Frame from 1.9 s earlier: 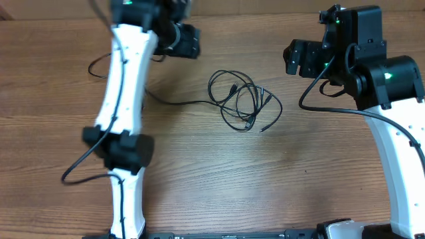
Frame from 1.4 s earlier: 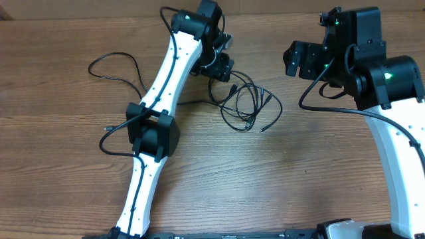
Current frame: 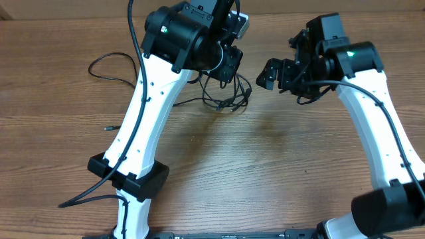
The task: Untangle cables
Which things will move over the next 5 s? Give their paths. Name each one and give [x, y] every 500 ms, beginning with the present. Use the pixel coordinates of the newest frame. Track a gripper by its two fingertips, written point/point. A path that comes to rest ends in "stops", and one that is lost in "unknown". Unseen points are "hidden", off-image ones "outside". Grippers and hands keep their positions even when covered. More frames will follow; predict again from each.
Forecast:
medium black USB cable: [229, 90] [232, 77] [231, 76] [230, 76] [228, 78] [227, 78] [229, 78] [235, 78] [255, 70] [312, 50] [374, 46]
short thin black cable: [226, 91] [224, 93] [220, 99] [218, 102] [218, 102] [218, 102] [218, 102] [220, 101] [227, 100] [246, 107] [247, 122]
robot's left gripper: [229, 67]/[229, 67] [228, 25]/[229, 25] [232, 7]/[233, 7] outside outside outside outside outside [191, 9]/[214, 14] [188, 18]/[210, 23] [188, 18]/[210, 23]
robot's right gripper: [260, 83]/[290, 90] [244, 89]/[269, 101] [244, 80]/[268, 96] [246, 89]/[272, 100] [257, 103]/[288, 108] [234, 110]/[258, 104] [225, 82]/[245, 75] [251, 73]/[251, 73] [282, 50]/[282, 50] outside outside

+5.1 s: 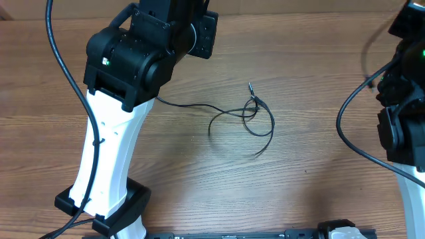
medium black USB cable: [386, 45] [377, 83] [386, 97] [391, 107] [377, 112] [373, 116] [375, 119] [383, 124] [390, 129] [392, 135] [392, 136]
robot's left gripper: [188, 18]/[210, 23] [186, 33]/[208, 39] [174, 58]/[195, 59] [150, 86]/[172, 85] [113, 123]/[138, 118] [110, 122]/[135, 116] [111, 119]/[137, 113] [111, 119]/[137, 112] [111, 120]/[136, 114] [111, 120]/[136, 114] [109, 115]/[139, 106]
robot's right gripper: outside outside outside outside [416, 94]/outside [415, 84]/outside [397, 62]/[416, 79] [376, 98]/[381, 102] [414, 122]/[421, 132] [394, 70]/[407, 88] [303, 91]/[329, 99]

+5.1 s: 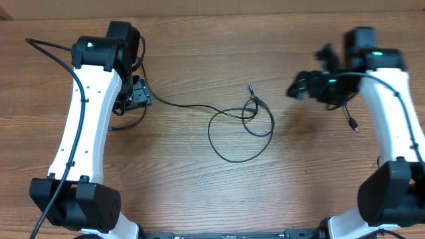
long black cable: [163, 93] [163, 93] [163, 93] [163, 93] [163, 93] [196, 93] [250, 93] [304, 92] [335, 105] [339, 107] [339, 106]
short thin black cable: [244, 127] [244, 127] [244, 127] [244, 127] [244, 127] [241, 121] [236, 112] [231, 102] [229, 98] stops
robot's right gripper: [288, 95]/[315, 99] [249, 107]/[276, 107] [229, 114]/[258, 122] [220, 105]/[241, 127] [232, 108]/[246, 125] [245, 101]/[245, 101] [273, 32]/[273, 32] outside outside [372, 70]/[388, 81] [303, 89]/[325, 94]

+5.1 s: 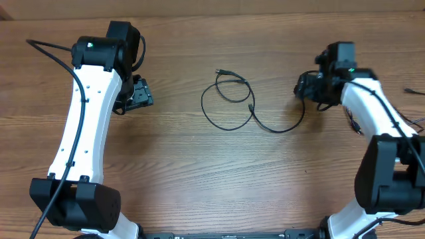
long black cable: [339, 106] [339, 106] [339, 106] [352, 105] [395, 108] [396, 106] stops
robot's right gripper: [298, 91]/[320, 95] [296, 87]/[316, 89] [303, 95]/[304, 95] [327, 82]/[327, 82] [412, 83]/outside [345, 72]/[368, 87] [262, 85]/[284, 83] [235, 93]/[255, 89] [210, 97]/[229, 90] [209, 93]/[227, 86] [223, 104]/[223, 104]

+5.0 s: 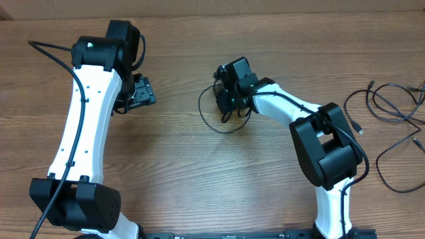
short thin black cable: [226, 100] [208, 106] [197, 111] [198, 114] [198, 114] [198, 114] [201, 115] [193, 85] [208, 74] stops
robot's left gripper: [115, 113]/[145, 104] [117, 109]/[148, 99] [140, 92]/[171, 82] [152, 95]/[183, 89] [168, 84]/[197, 89] [175, 93]/[200, 98] [192, 98]/[193, 98] [207, 58]/[208, 58] [222, 55]/[222, 55] [228, 58]/[228, 58] [223, 55]/[223, 55]
robot's right gripper: [223, 104]/[223, 104] [225, 95]/[225, 95] [220, 70]/[220, 70] [251, 77]/[267, 75] [271, 78]/[288, 78] [270, 85]/[287, 84] [270, 87]/[287, 86] [259, 87]/[283, 87] [239, 81]/[259, 78] [236, 55]/[244, 53] [244, 67]/[246, 66]

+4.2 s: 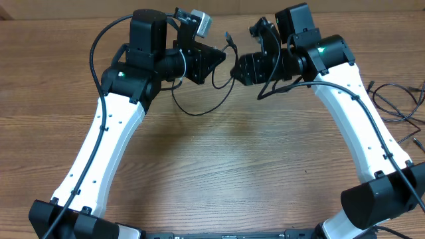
short thin black cable: [209, 76] [211, 75] [212, 75] [213, 74] [209, 74] [204, 80] [211, 80] [210, 80] [207, 81] [216, 83] [219, 92]
robot's left gripper: [224, 56]/[225, 56] [227, 58]/[227, 58] [224, 55]/[224, 55] [232, 57]/[232, 57] [222, 56]/[222, 56] [221, 58]/[221, 58] [232, 65]/[232, 65] [217, 55]/[217, 55] [210, 48]/[210, 48] [232, 60]/[232, 60] [218, 57]/[218, 57]
robot's right gripper: [235, 72]/[255, 68] [241, 60]/[242, 60] [236, 63]/[252, 59] [241, 55]/[243, 55] [250, 61]/[250, 61] [246, 73]/[259, 69] [239, 60]/[241, 60] [251, 78]/[251, 78] [249, 88]/[255, 84] [234, 62]/[243, 55] [244, 84]/[244, 84]

